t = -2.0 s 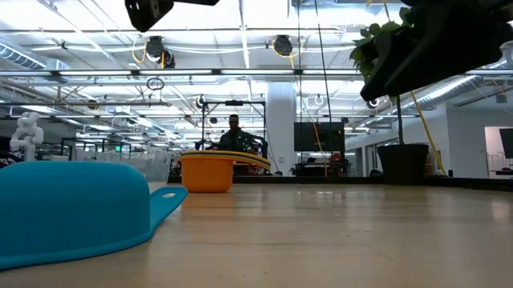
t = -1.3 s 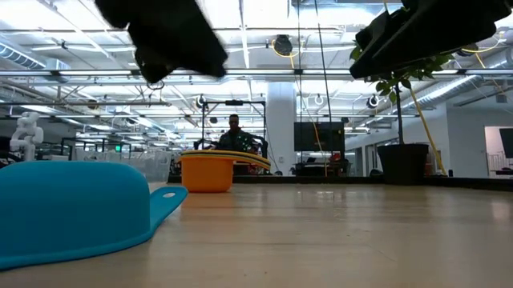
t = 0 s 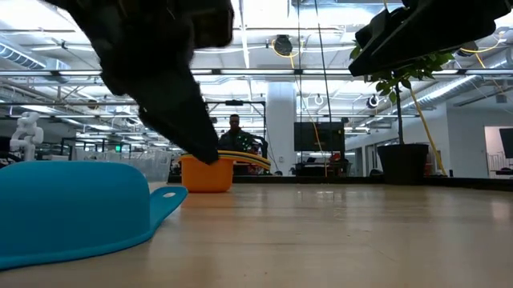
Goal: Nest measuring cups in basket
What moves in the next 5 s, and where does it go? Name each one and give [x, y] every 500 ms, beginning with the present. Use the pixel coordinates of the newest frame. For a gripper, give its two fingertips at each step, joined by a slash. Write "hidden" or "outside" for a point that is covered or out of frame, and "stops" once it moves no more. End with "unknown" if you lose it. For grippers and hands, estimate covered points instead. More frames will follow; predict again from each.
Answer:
blue measuring cup: [79, 211] [75, 213] [71, 214] [67, 216] [66, 217] [65, 219] [64, 220] [58, 221] [76, 212] [130, 189] [186, 159]
robot's left gripper: [214, 158]/[211, 146] [213, 190]/[213, 182] [171, 205]/[164, 195] [144, 197]/[146, 192] [133, 193]/[133, 185] [103, 196]/[94, 186] [97, 196]/[88, 188] [91, 193]/[90, 192] [110, 184]/[110, 184] [157, 122]/[157, 122] [163, 121]/[163, 121]
robot's right gripper: [371, 59]/[352, 69] [371, 59]/[352, 69] [371, 59]/[353, 69] [374, 63]/[354, 73] [374, 63]/[355, 72] [373, 63]/[354, 72] [373, 63]/[354, 72] [373, 63]/[354, 72] [373, 62]/[354, 72] [309, 64]/[308, 88] [219, 77]/[231, 108]

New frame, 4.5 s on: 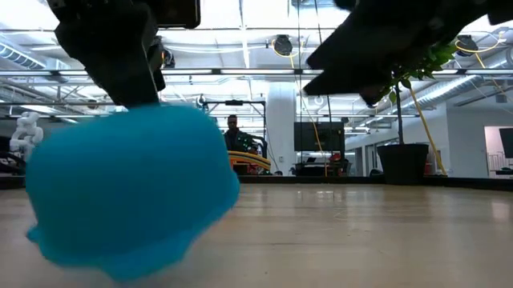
blue measuring cup: [130, 189] [186, 159] [238, 126] [270, 109] [293, 170] hidden hidden hidden hidden hidden hidden
robot's left gripper: [157, 122]/[157, 122] [163, 121]/[163, 121] [198, 104]/[198, 104] [212, 93]/[212, 93] [260, 41]/[260, 32] [254, 3]/outside outside outside outside outside outside
robot's right gripper: [309, 64]/[308, 88] [219, 77]/[231, 108] [212, 96]/[227, 124] [212, 99]/[223, 119] [221, 106]/[221, 106] [301, 50]/[301, 50] outside outside outside outside outside

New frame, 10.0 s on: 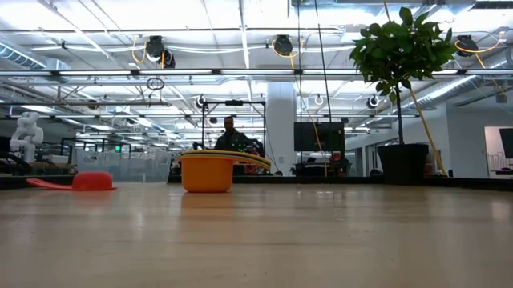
blue measuring cup: hidden [358, 54] [275, 37] [248, 5] [250, 0] hidden hidden hidden hidden hidden [236, 19]
robot's left gripper: outside [311, 34]/[311, 34] [229, 27]/[229, 27] outside outside outside outside outside outside outside outside
robot's right gripper: outside outside outside outside outside outside outside outside outside outside [280, 15]/[280, 15]

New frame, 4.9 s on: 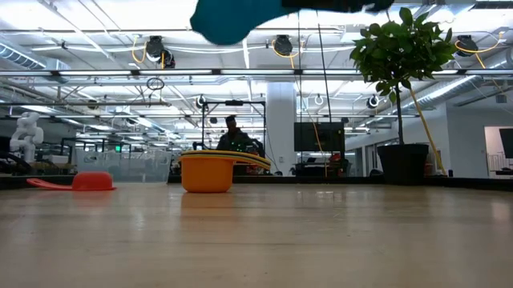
blue measuring cup: [236, 14] [237, 41] [226, 79] [219, 120] [216, 126] [216, 132] [218, 137] [217, 140] [217, 141] [217, 157] [217, 161]
robot's left gripper: outside outside [182, 32]/[187, 27] [184, 36]/[188, 31] stops
robot's right gripper: [281, 3]/[281, 3] [278, 25]/[278, 25] [262, 72]/[262, 72] [252, 103]/[252, 103] [251, 112]/[251, 112] [253, 118]/[253, 118] [254, 124]/[254, 123] [254, 127]/[253, 120] [254, 129]/[253, 118] [261, 129]/[258, 118] [262, 123]/[260, 116]

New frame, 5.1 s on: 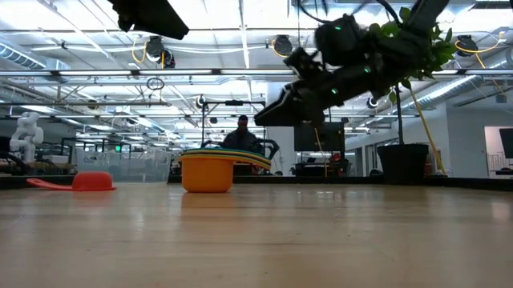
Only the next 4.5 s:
robot's left gripper: [184, 37]/[188, 32] [184, 36]/[188, 32] [184, 35]/[189, 31] [184, 35]/[189, 31] [184, 36]/[188, 31] [184, 36]/[188, 31] [184, 37]/[188, 32] [159, 66]/[162, 65] [136, 84]/[140, 83] [97, 114]/[99, 116]
robot's right gripper: [258, 122]/[258, 118] [248, 122]/[250, 122] [251, 134]/[251, 138] [249, 165]/[250, 165] [247, 169]/[247, 169] [248, 170]/[249, 169] [247, 170]/[247, 170] [247, 143]/[248, 146] [272, 118]/[271, 121] [304, 87]/[297, 93]

